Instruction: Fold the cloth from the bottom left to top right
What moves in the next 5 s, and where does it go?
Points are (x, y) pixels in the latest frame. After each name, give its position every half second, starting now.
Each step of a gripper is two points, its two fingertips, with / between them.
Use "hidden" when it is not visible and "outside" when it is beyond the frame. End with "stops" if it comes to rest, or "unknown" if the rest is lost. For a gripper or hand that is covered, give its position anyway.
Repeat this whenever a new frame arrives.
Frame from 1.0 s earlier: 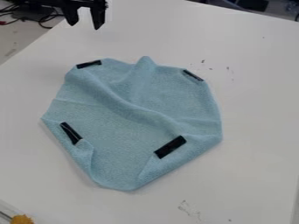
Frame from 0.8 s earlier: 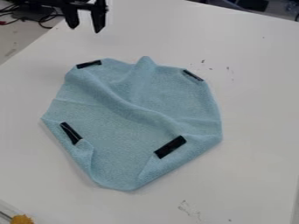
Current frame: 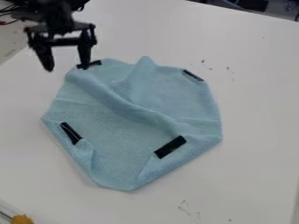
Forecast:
light blue cloth with black tape strips: (132, 120) (132, 120) (132, 120) (132, 120) (133, 119) (135, 119) (141, 115) (151, 108) (156, 107) stops
black robot gripper: (50, 72)/(85, 69) (50, 104)/(87, 99) (52, 120)/(90, 113) (60, 132)/(91, 125) (67, 138)/(83, 134) (72, 128)/(80, 126) (93, 107)/(100, 105) (140, 81)/(146, 80) (163, 79)/(170, 77) (168, 83)/(180, 81) (161, 77)/(179, 77)

